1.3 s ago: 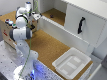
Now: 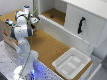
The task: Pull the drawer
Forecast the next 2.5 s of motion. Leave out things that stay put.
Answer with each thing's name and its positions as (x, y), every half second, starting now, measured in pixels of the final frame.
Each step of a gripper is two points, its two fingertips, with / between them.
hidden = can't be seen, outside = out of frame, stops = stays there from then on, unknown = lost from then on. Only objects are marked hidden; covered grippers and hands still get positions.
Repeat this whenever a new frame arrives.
wooden drawer with black handle: (26, 30) (27, 31) (28, 31) (29, 32) (30, 32) (30, 32)
gripper: (29, 23)/(25, 26) (31, 24)/(27, 26) (32, 25)/(28, 27) (32, 26)/(31, 27) (32, 27)/(32, 27) (34, 28)/(34, 28)

